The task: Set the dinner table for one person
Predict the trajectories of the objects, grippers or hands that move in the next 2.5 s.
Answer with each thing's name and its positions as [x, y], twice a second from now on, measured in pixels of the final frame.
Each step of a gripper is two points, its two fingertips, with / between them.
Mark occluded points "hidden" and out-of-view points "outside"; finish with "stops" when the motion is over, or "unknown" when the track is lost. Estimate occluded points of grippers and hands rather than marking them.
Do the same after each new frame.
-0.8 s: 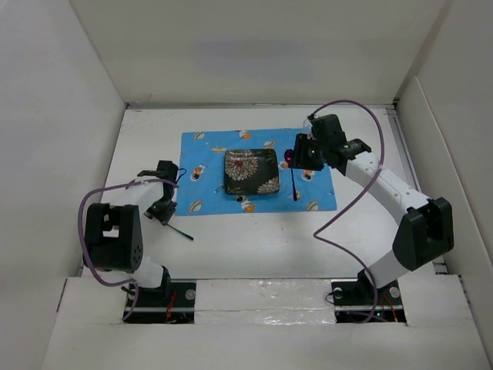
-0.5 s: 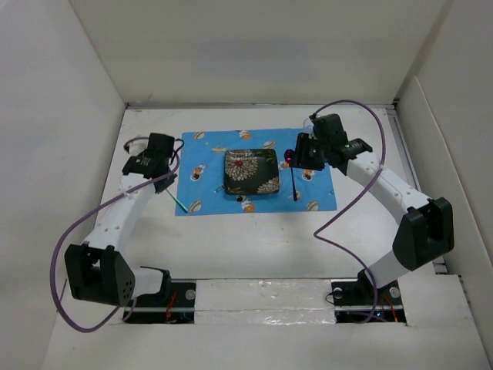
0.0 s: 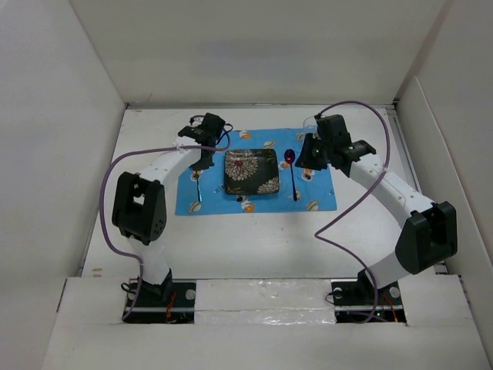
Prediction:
iridescent metal fork: [197, 175] [205, 176] stops
robot's left gripper: [196, 169]/[198, 169] [206, 171]/[208, 171] [208, 175]/[210, 175] [208, 174]/[211, 174] [202, 158]/[212, 158] [133, 96]/[153, 85]
robot's right gripper: [296, 164]/[299, 165] [297, 169]/[303, 171] [297, 169]/[304, 170] [297, 167]/[304, 168] [300, 149]/[300, 149] [393, 72]/[411, 77]

